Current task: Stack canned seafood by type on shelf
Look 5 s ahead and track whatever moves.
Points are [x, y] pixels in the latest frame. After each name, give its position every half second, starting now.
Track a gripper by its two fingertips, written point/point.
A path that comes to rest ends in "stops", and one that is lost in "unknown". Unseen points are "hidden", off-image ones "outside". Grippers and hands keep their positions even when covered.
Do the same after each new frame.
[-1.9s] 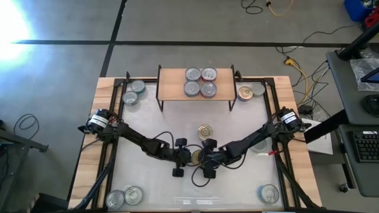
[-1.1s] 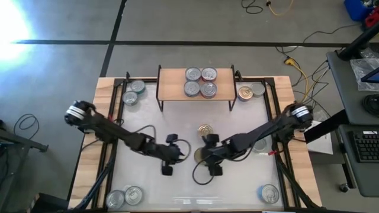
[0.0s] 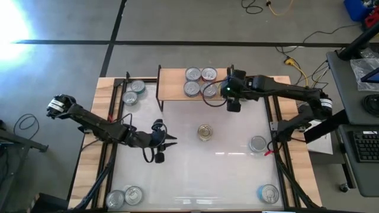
robot's left gripper: [177, 139]/[178, 142] [178, 130]/[178, 133] [184, 120]/[184, 124] [213, 102]/[214, 106] [224, 92]/[225, 95] [222, 88]/[223, 90] [220, 89]/[222, 91] [220, 88]/[222, 90] [225, 81]/[227, 83] [191, 82]/[193, 85] [176, 85]/[178, 87]
robot's right gripper: [228, 98]/[230, 83] [226, 96]/[228, 82] [225, 98]/[227, 83] [224, 98]/[227, 83] [225, 98]/[227, 83] [224, 100]/[225, 85] [227, 101]/[227, 86] [233, 97]/[234, 81] [228, 93]/[231, 77] [222, 92]/[225, 76] [223, 89]/[226, 74]

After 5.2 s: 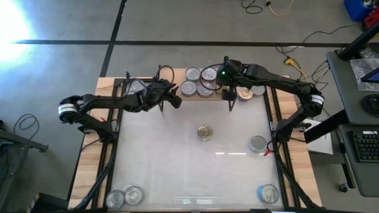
robot's left gripper: [176, 84]/[179, 86] [180, 85]/[182, 86] [176, 87]/[178, 89] [167, 144]/[167, 147] [153, 178]/[153, 181] [146, 194]/[145, 197] [125, 181]/[126, 184] [119, 190]/[120, 194] [123, 191]/[124, 195] [127, 194]/[128, 197] [131, 197]/[131, 199]
robot's right gripper: [223, 89]/[226, 73] [222, 87]/[226, 71] [214, 100]/[217, 83] [207, 122]/[209, 104] [201, 145]/[203, 126] [193, 174]/[194, 155] [192, 195]/[192, 176] [193, 197]/[193, 177] [191, 191]/[191, 172] [192, 190]/[192, 171] [195, 189]/[194, 170]

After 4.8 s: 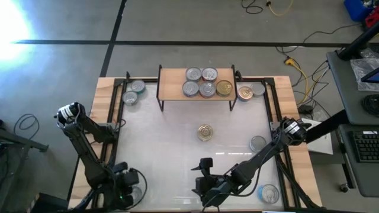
pale silver can: [134, 195] [136, 194] [145, 187] [149, 184] [150, 184] [150, 184] [152, 183] [163, 180] [171, 176] stops
robot's left gripper: [132, 186]/[133, 189] [133, 198]/[133, 198] [150, 189]/[150, 189] [143, 195]/[143, 195] [143, 187]/[143, 187] [157, 183]/[157, 183] [136, 189]/[136, 189] [157, 177]/[157, 177] [153, 181]/[153, 181] [155, 184]/[155, 184] [155, 185]/[155, 185]
robot's right gripper: [193, 189]/[192, 170] [195, 188]/[195, 169] [197, 187]/[197, 168] [197, 190]/[196, 171] [192, 190]/[189, 172] [188, 186]/[187, 168] [183, 189]/[181, 171] [182, 188]/[180, 170] [180, 186]/[180, 169] [182, 192]/[180, 174] [180, 194]/[178, 176]

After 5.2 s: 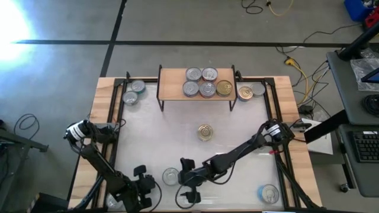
pale silver can: [171, 176] [169, 173] [168, 170] [168, 169] [168, 169] [168, 169] [168, 169] [168, 168] stops
robot's left gripper: [155, 185]/[155, 185] [157, 185]/[157, 185] [158, 184]/[158, 184] [154, 192]/[154, 192] [154, 189]/[154, 189] [152, 186]/[152, 186] [150, 181]/[150, 181] [161, 173]/[161, 173] [167, 170]/[167, 170] [156, 165]/[156, 165] [165, 163]/[165, 163]
robot's right gripper: [181, 195]/[179, 178] [180, 187]/[181, 170] [177, 178]/[178, 161] [177, 177]/[179, 160] [177, 179]/[179, 162] [176, 182]/[177, 165] [172, 180]/[174, 163] [173, 177]/[174, 161] [170, 174]/[172, 158] stops

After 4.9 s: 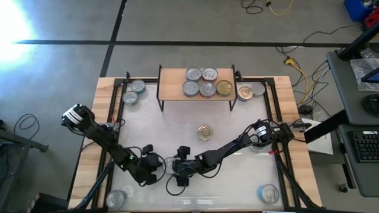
pale silver can: [169, 166] [170, 166] hidden hidden hidden hidden hidden hidden hidden hidden [180, 162]
robot's left gripper: [165, 163]/[165, 163] [166, 163]/[166, 163] [158, 161]/[158, 161] [159, 157]/[159, 157] [161, 152]/[161, 152] [164, 141]/[164, 141] [164, 141]/[164, 141] [166, 145]/[166, 145] [169, 148]/[169, 148] [181, 153]/[181, 153] [181, 160]/[181, 160]
robot's right gripper: [171, 173]/[173, 157] [172, 173]/[173, 157] [178, 165]/[177, 149] [174, 145]/[173, 131] [177, 140]/[176, 127] [177, 147]/[176, 134] [175, 156]/[173, 142] [180, 152]/[178, 137] [182, 148]/[183, 134] [180, 162]/[181, 147] [184, 176]/[186, 161]

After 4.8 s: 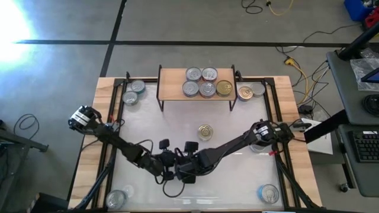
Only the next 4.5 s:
robot's left gripper: [182, 158]/[182, 158] [172, 165]/[172, 165] [172, 165]/[172, 165] [171, 155]/[171, 155] [165, 162]/[165, 162] [165, 162]/[165, 162] [166, 165]/[166, 165] stops
robot's right gripper: [183, 169]/[185, 154] [192, 172]/[193, 156] [189, 171]/[188, 155] [192, 174]/[190, 158] [202, 166]/[201, 150] [216, 166]/[213, 151] [215, 157]/[216, 141] [204, 164]/[204, 148] [188, 170]/[187, 154] [186, 169]/[185, 153]

